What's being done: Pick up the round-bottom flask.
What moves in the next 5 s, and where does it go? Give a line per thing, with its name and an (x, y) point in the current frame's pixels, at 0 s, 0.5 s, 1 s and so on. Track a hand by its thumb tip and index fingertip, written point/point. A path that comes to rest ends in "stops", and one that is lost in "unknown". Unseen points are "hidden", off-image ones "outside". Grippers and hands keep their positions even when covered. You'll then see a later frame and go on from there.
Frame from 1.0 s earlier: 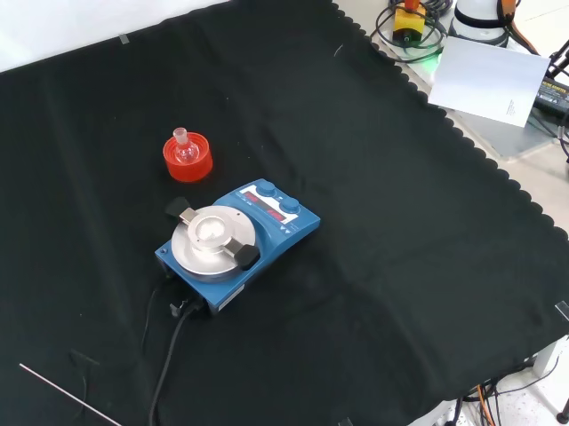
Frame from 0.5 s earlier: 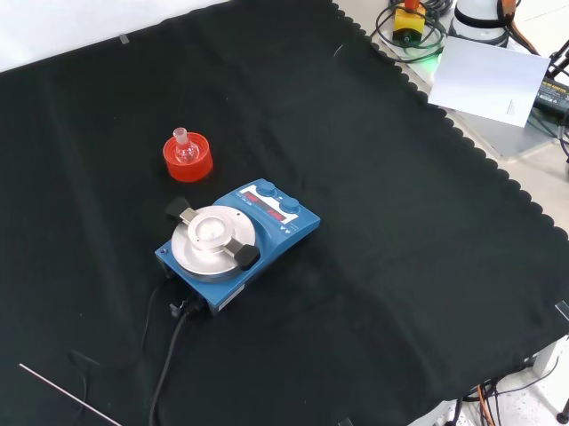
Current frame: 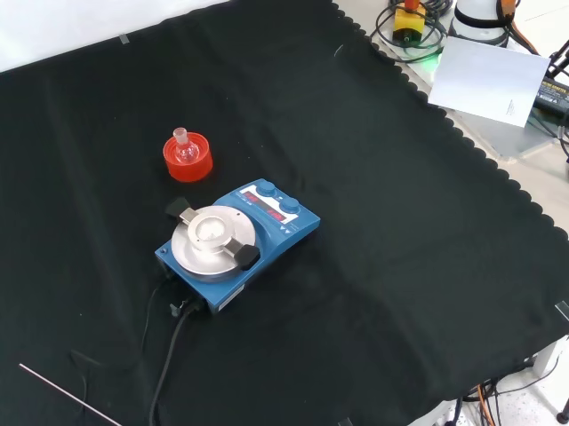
white five-fingered robot hand: outside outside outside (248, 53)/(198, 39) (222, 67)/(173, 53) (204, 100)/(157, 88) (190, 119)/(145, 108) (191, 126)/(147, 116) (194, 132)/(151, 124) (195, 135)/(154, 130) (195, 137)/(155, 132)

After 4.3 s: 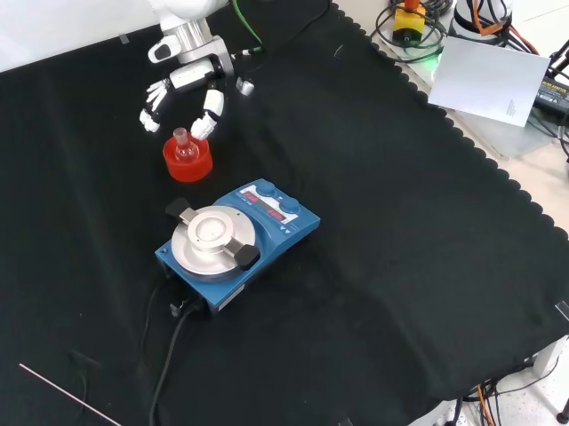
white five-fingered robot hand: (196, 135)/(154, 129) (195, 136)/(155, 131) (194, 137)/(156, 133) (194, 139)/(158, 135) (194, 141)/(164, 139) (193, 146)/(168, 143) (191, 140)/(171, 137) stops

